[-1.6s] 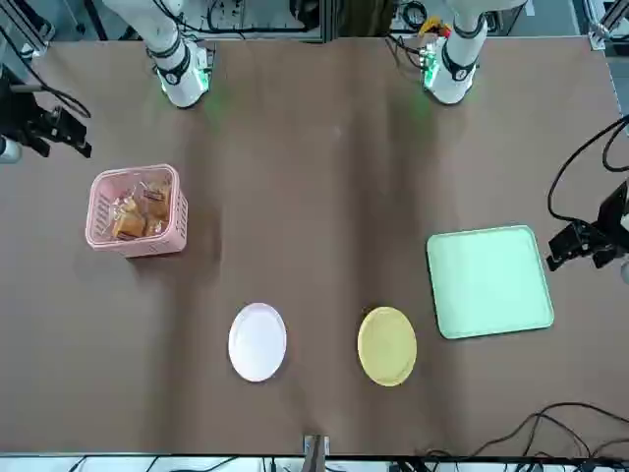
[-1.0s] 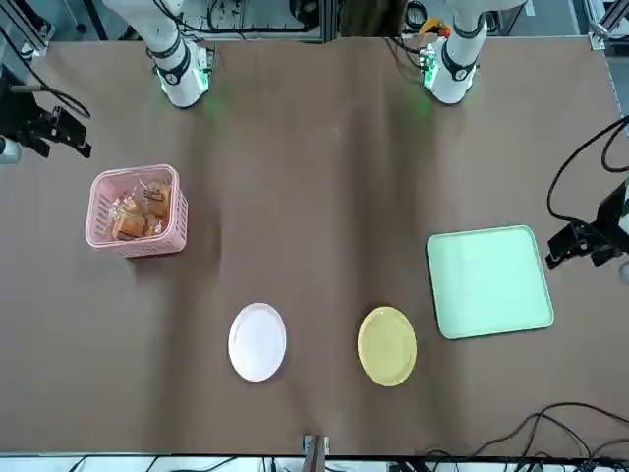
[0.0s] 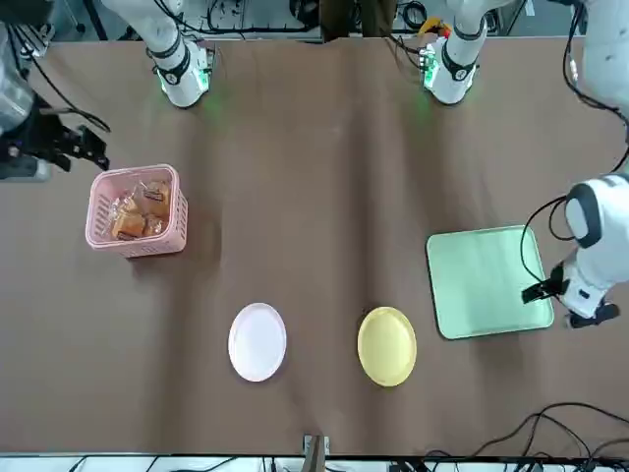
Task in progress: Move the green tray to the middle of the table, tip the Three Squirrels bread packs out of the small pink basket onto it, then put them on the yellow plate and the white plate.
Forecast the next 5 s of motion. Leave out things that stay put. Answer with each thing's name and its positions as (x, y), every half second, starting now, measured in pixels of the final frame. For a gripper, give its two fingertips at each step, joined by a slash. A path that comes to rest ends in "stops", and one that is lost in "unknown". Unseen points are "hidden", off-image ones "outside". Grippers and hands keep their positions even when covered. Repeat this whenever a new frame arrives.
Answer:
green tray: (489, 281) (489, 281) (489, 281) (489, 281) (488, 281) (479, 266) (442, 232) (388, 215) (348, 213) (316, 211) (316, 211)
left gripper: (107, 169)/(103, 159) (132, 178)/(128, 169) (157, 189)/(151, 180) (175, 198)/(166, 192) (185, 206)/(174, 199) (192, 210)/(177, 205) (196, 210)/(178, 206) (195, 211)/(178, 207) (194, 213)/(177, 208) (192, 214)/(177, 210) (184, 213)/(178, 211)
right gripper: (524, 303)/(523, 293) (524, 298)/(523, 289) (526, 294)/(524, 285) (534, 290)/(532, 281) (539, 284)/(537, 276) (531, 266)/(529, 259) (494, 241)/(493, 235) (441, 235)/(440, 228) (404, 234)/(403, 227) (391, 240)/(390, 230) (476, 258)/(472, 244)

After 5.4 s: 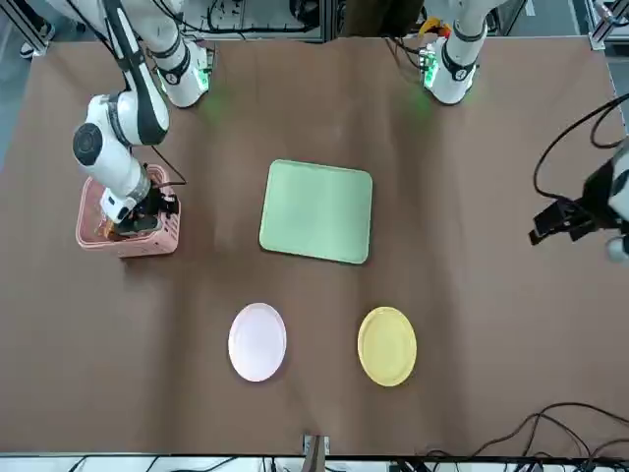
pink basket: (129, 211) (123, 214) (167, 205) (212, 199) (282, 197) (318, 191) (325, 188) (331, 185) (344, 184) (349, 186) (351, 181)
wrapped bread pack: (117, 226) (113, 231) (157, 217) (198, 208) (269, 206) (306, 202) (312, 203) (318, 204) (329, 204) (334, 205) (336, 202)
wrapped bread pack: hidden hidden hidden (203, 195) (272, 192) (307, 188) (312, 190) (316, 191) (325, 190) stops
left gripper: (176, 214)/(171, 212) (166, 209)/(160, 208) (210, 195)/(204, 195) (250, 177)/(244, 178) (310, 169)/(304, 172) (343, 163)/(338, 167) (347, 167)/(342, 170) (350, 170)/(345, 173) (357, 165)/(353, 169) stops
right gripper: (534, 245)/(530, 234) (557, 240)/(552, 229) (563, 240)/(558, 228) (554, 235)/(549, 224) (541, 223)/(537, 212) (540, 212)/(536, 202) (528, 217)/(525, 206) (517, 221)/(514, 210) (510, 225)/(507, 213) (504, 224)/(501, 213) (499, 232)/(496, 220)

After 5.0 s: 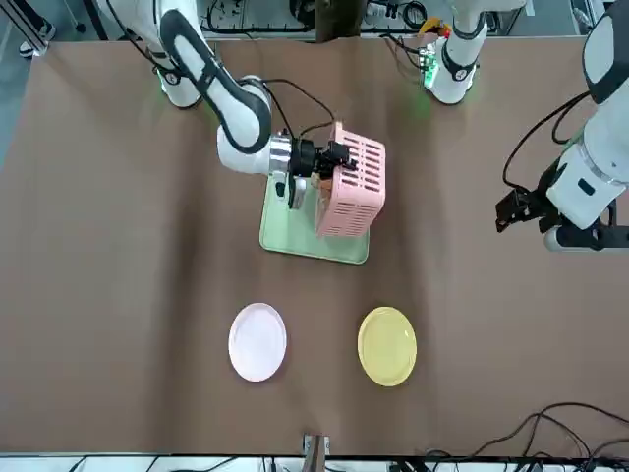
wrapped bread pack: (336, 202) (346, 205) (347, 207) (336, 211) (325, 214) (318, 215) (313, 215) (310, 215) stops
wrapped bread pack: (326, 186) (293, 205) (283, 198) (284, 197) (285, 196) (285, 196) (285, 196) (285, 196) (285, 196) hidden hidden
left gripper: (357, 162)/(353, 166) (360, 160)/(356, 164) (359, 161)/(355, 165) (351, 163)/(347, 166) (343, 164)/(340, 168) (337, 163)/(334, 167) (332, 162)/(329, 166) (330, 158)/(328, 163) (339, 151)/(337, 156) (336, 156)/(334, 161) (331, 156)/(330, 161)

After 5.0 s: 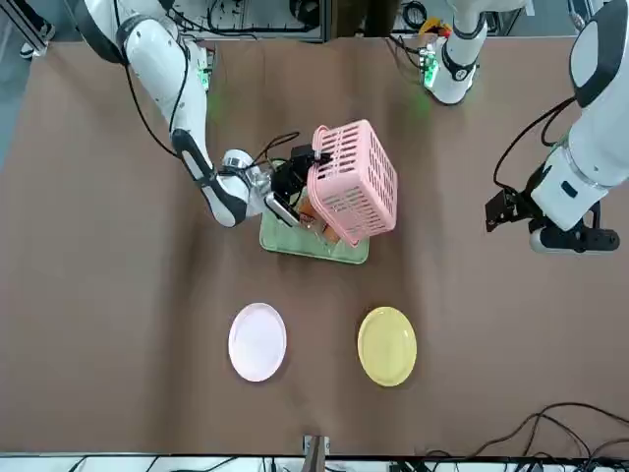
pink basket: (354, 181) (352, 171) (348, 169) (347, 170) (351, 168) (351, 167) (348, 166) (357, 164) (339, 166) (356, 164) (360, 162)
left gripper: (331, 156)/(330, 161) (325, 148)/(324, 153) (320, 146)/(319, 150) (320, 147)/(319, 151) (324, 143)/(323, 148) (324, 142)/(323, 147) (321, 141)/(320, 146) (329, 137)/(328, 142) (311, 141)/(310, 146) (328, 138)/(327, 143) (330, 135)/(329, 140)
right gripper: (489, 232)/(486, 220) (489, 232)/(486, 220) (485, 231)/(482, 219) (485, 231)/(482, 219) (484, 232)/(482, 220) (482, 232)/(479, 219) (482, 232)/(479, 219) (481, 232)/(478, 220) (479, 234)/(476, 222) (477, 234)/(473, 221) (465, 216)/(460, 206)

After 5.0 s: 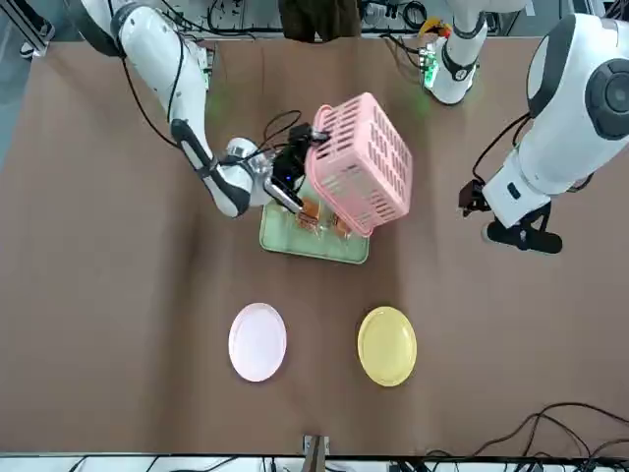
pink basket: (360, 162) (330, 152) (322, 138) (319, 125) (318, 112) (318, 99) (317, 86) (315, 84) (315, 87) (311, 96) (300, 125)
left gripper: (330, 135)/(329, 140) (293, 126)/(294, 131) (280, 113)/(282, 117) (272, 103)/(275, 106) (268, 93)/(272, 97) (264, 84)/(269, 87) (260, 76)/(265, 79) (257, 74)/(262, 77) (258, 76)/(263, 79) (256, 80)/(260, 83) (254, 96)/(256, 101)
right gripper: (465, 216)/(460, 206) (464, 213)/(459, 203) (463, 214)/(458, 203) (460, 212)/(454, 201) (454, 208)/(449, 197) (448, 203)/(443, 193) (458, 181)/(453, 170) (441, 117)/(437, 106) (433, 97)/(429, 86) (426, 159)/(421, 148) (406, 215)/(400, 204)

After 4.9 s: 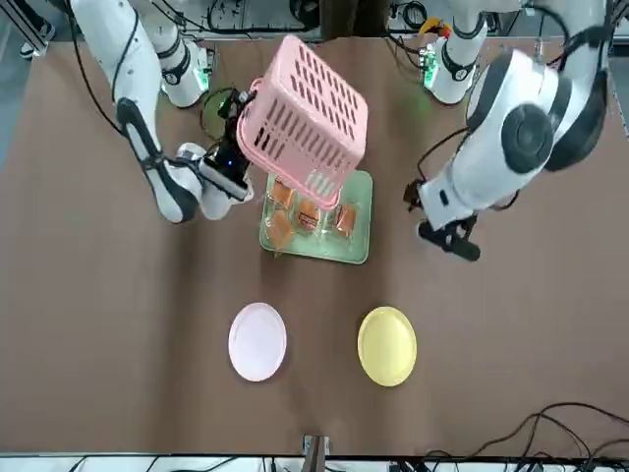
pink basket: (304, 120) (285, 143) (249, 168) (186, 183) (131, 189) (99, 203) (91, 210) (100, 212) (109, 215) (115, 217) (119, 218)
wrapped bread pack: (343, 219) (343, 219) (343, 219) (343, 219) hidden (345, 219) (347, 225) (352, 238) (358, 251) (360, 259) (358, 259)
left gripper: (255, 92)/(258, 97) (248, 108)/(248, 114) (225, 130)/(223, 136) (176, 152)/(173, 157) (132, 168)/(128, 171) (113, 192)/(108, 194) (116, 206)/(111, 207) (130, 211)/(125, 212) (145, 216)/(139, 217) (155, 219)/(149, 220) (160, 219)/(151, 218)
right gripper: (410, 211)/(404, 200) (390, 230)/(382, 219) (370, 243)/(359, 233) (359, 240)/(340, 231) (356, 228)/(337, 221) (354, 223)/(336, 217) (354, 227)/(340, 222) (359, 239)/(345, 234) (364, 251)/(350, 246) (368, 255)/(351, 249) (368, 247)/(348, 241)

